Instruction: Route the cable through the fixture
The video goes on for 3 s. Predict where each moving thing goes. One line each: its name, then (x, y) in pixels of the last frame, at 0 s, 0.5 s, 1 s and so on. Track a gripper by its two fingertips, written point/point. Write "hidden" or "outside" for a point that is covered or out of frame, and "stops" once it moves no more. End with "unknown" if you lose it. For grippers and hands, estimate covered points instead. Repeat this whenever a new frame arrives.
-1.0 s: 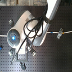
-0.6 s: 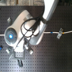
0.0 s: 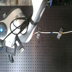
robot's right gripper: (18, 34)/(19, 33) (19, 35)/(19, 34) (18, 35)/(19, 34) (16, 33)/(17, 33) (17, 32)/(17, 32) (17, 32)/(18, 32) (19, 32)/(19, 32)

